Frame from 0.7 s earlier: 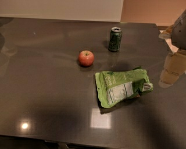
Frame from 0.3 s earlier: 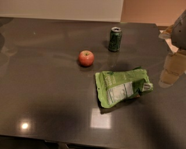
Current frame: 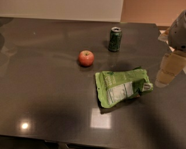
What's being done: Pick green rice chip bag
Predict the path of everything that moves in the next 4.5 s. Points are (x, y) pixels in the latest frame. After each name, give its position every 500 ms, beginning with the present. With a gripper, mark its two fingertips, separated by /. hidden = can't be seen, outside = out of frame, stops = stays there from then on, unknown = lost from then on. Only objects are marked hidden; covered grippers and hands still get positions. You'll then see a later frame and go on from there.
green rice chip bag: (122, 87) (122, 87) (122, 87) (122, 87) (122, 87) (121, 88) (120, 88) (122, 80) (123, 73) (124, 68)
robot gripper: (159, 85)/(159, 39) (147, 87)/(155, 49) (137, 90)/(148, 61) (130, 91)/(140, 69) (128, 90)/(136, 74) (128, 89)/(134, 77) (128, 88)/(131, 79) (132, 79)/(134, 71) (135, 71)/(136, 63) (137, 65)/(138, 57)

